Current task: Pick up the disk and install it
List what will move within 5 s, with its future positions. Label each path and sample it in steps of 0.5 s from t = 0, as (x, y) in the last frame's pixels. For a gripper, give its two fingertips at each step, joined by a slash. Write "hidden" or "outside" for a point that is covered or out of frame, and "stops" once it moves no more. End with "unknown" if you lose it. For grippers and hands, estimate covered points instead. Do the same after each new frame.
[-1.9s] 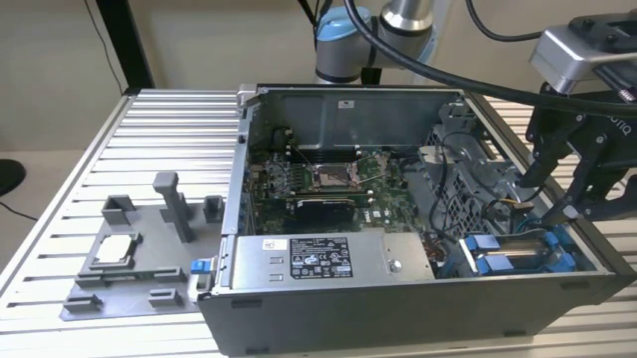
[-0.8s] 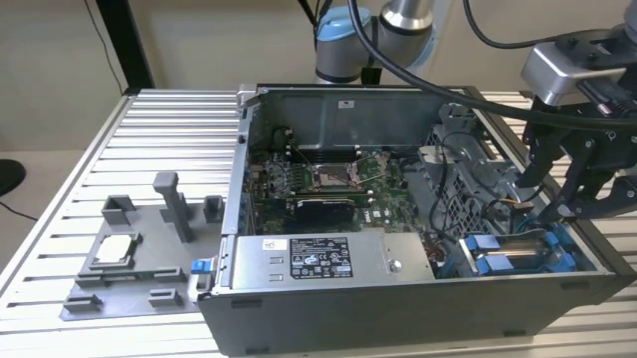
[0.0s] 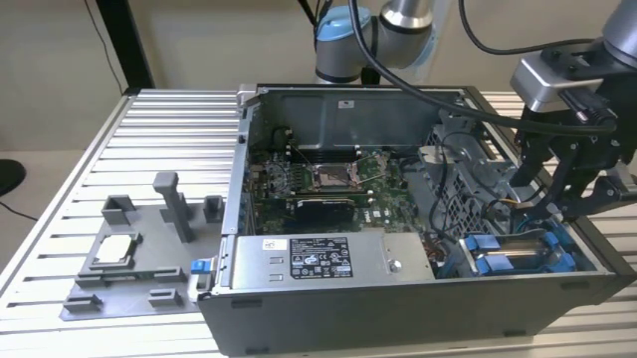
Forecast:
black robot gripper: (512, 184)/(532, 219) (510, 186)/(530, 221) (509, 188)/(529, 222) (507, 190)/(527, 224) (506, 192)/(526, 226) (507, 196)/(523, 224) (508, 201)/(518, 220) (509, 204)/(516, 217) stops

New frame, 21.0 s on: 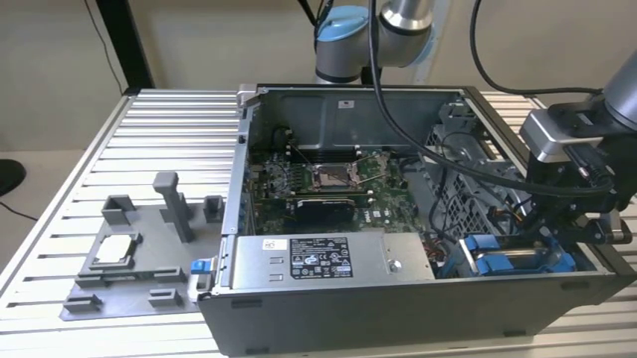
black robot gripper: (519, 227)/(523, 234) (518, 227)/(522, 234) (518, 228)/(522, 235) (517, 228)/(521, 235) (517, 229)/(521, 236) (518, 226)/(522, 233) (521, 223)/(525, 230) (523, 220)/(527, 227) (527, 214)/(530, 221) (532, 207)/(540, 219) (539, 203)/(548, 219)

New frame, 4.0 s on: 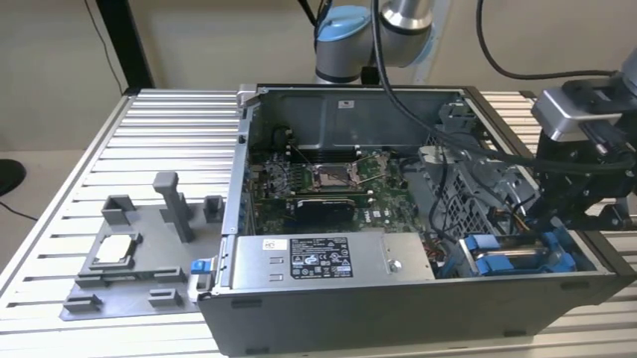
black robot gripper: (527, 214)/(530, 221) (532, 207)/(540, 219) (539, 203)/(548, 219) (545, 203)/(554, 219) (560, 204)/(569, 219) (566, 204)/(575, 220) (565, 204)/(574, 220) stops

